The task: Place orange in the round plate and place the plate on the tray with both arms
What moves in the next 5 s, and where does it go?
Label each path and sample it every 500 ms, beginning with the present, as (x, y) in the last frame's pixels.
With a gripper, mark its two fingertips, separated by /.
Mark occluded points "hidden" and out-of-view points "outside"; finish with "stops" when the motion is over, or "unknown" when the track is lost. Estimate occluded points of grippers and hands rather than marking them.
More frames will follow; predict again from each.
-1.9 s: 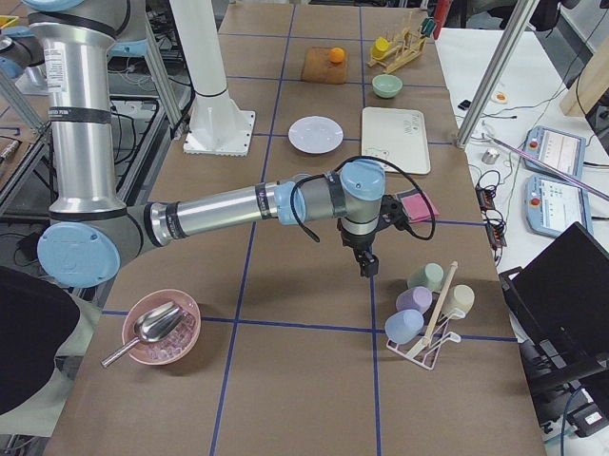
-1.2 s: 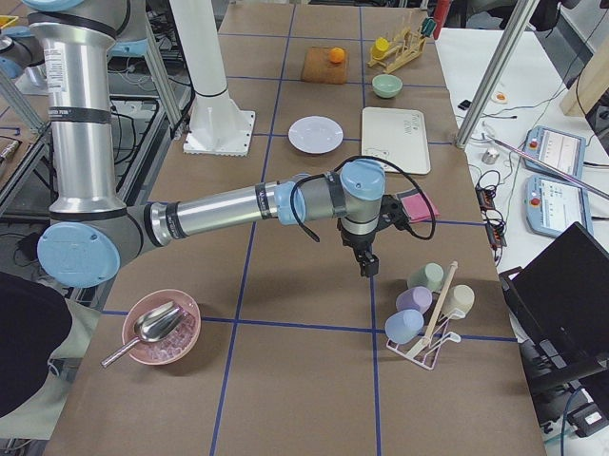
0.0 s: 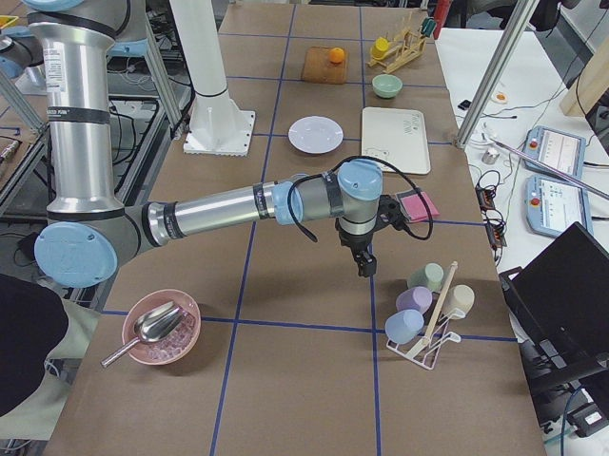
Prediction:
orange: (336, 55) (336, 55) (336, 55) (336, 55) (336, 55) (336, 55) (336, 55) (336, 55) (337, 56) (342, 59) (347, 61)
robot's left gripper: outside outside/(345, 2) (350, 11)/(341, 19) (350, 32)/(340, 39) (348, 40)/(338, 48) (344, 46)/(334, 53) (344, 46)/(334, 54) (342, 48)/(333, 56) (343, 49)/(333, 57) (344, 51)/(336, 58) (352, 56)/(346, 62)

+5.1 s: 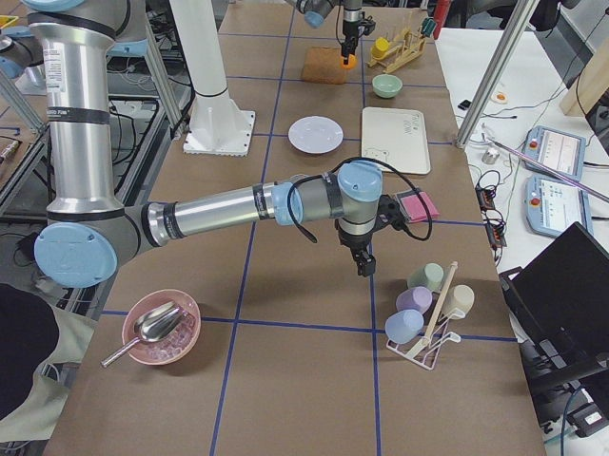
orange: (348, 62) (339, 84) (331, 106) (322, 127) (322, 131) (322, 134) hidden hidden hidden hidden hidden
robot's left gripper: (354, 59)/(348, 65) (345, 82)/(341, 89) (335, 107)/(331, 116) (326, 123)/(322, 133) (323, 125)/(319, 136) (322, 124)/(316, 137) (325, 113)/(319, 125) (337, 88)/(330, 98) (354, 62)/(346, 71) (360, 50)/(351, 59) (360, 51)/(351, 59)
robot's right gripper: (345, 245)/(361, 272) (345, 244)/(361, 271) (346, 243)/(363, 270) (345, 244)/(363, 271) (344, 245)/(362, 271) (344, 245)/(361, 271) (347, 233)/(363, 258) (344, 189)/(352, 212) (334, 144)/(336, 165) (331, 125)/(327, 148) (326, 125)/(321, 147)

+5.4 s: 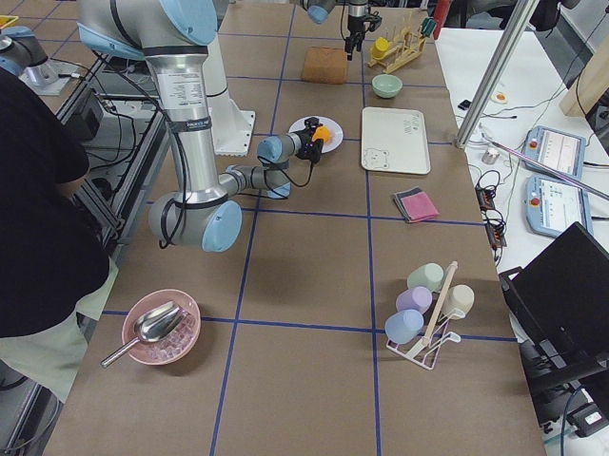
orange: (322, 135) (322, 135) (322, 135) (322, 135) (322, 135) (322, 134) (322, 133) (323, 131) (324, 129) (329, 126) (349, 125)
round white plate: (315, 135) (315, 135) (315, 135) (315, 135) (316, 134) (316, 133) (316, 132) (317, 130) (318, 129) (323, 127) (343, 125)
robot's right gripper: (322, 125)/(317, 147) (319, 135)/(312, 156) (313, 137)/(306, 157) (313, 135)/(306, 155) (315, 132)/(309, 151) (315, 130)/(309, 150) (314, 132)/(309, 148) (313, 135)/(311, 143) (313, 135)/(311, 140) (313, 136)/(313, 137) (316, 130)/(316, 131)

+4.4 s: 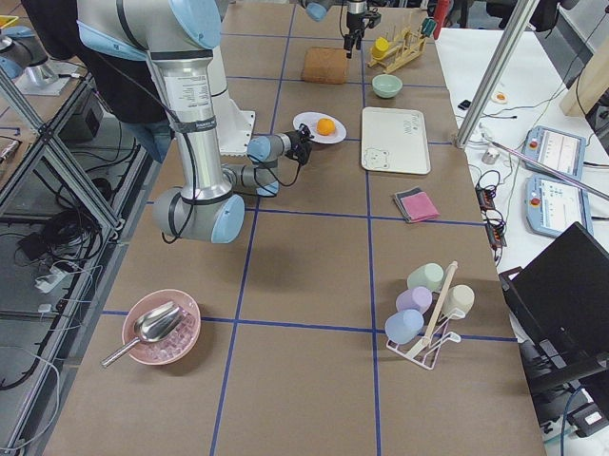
orange: (325, 126) (345, 125) (365, 123) (385, 122) (397, 129) (399, 133) stops
round white plate: (320, 127) (339, 125) (359, 124) (378, 122) (389, 128) (391, 132) (388, 134) stops
robot's right gripper: (313, 137)/(313, 137) (316, 131)/(315, 132) (330, 124)/(330, 125) (364, 129)/(363, 130) (378, 130)/(378, 130) (376, 136)/(375, 137) (374, 136)/(372, 139) (370, 128)/(360, 144) (361, 124)/(351, 142) (352, 122)/(347, 145) (373, 144)/(374, 167)

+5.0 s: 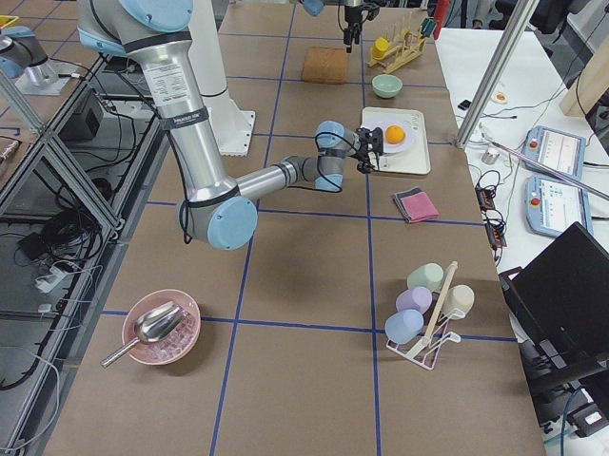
robot's left gripper: (358, 44)/(351, 52) (361, 39)/(351, 48) (363, 24)/(351, 33) (362, 15)/(350, 23) (361, 14)/(350, 22) (358, 11)/(348, 18) stops
robot's right gripper: (372, 142)/(372, 165) (382, 183)/(391, 206) (364, 232)/(378, 256) (351, 256)/(367, 280) (362, 271)/(382, 296) (343, 263)/(362, 290) (334, 263)/(352, 291) stops

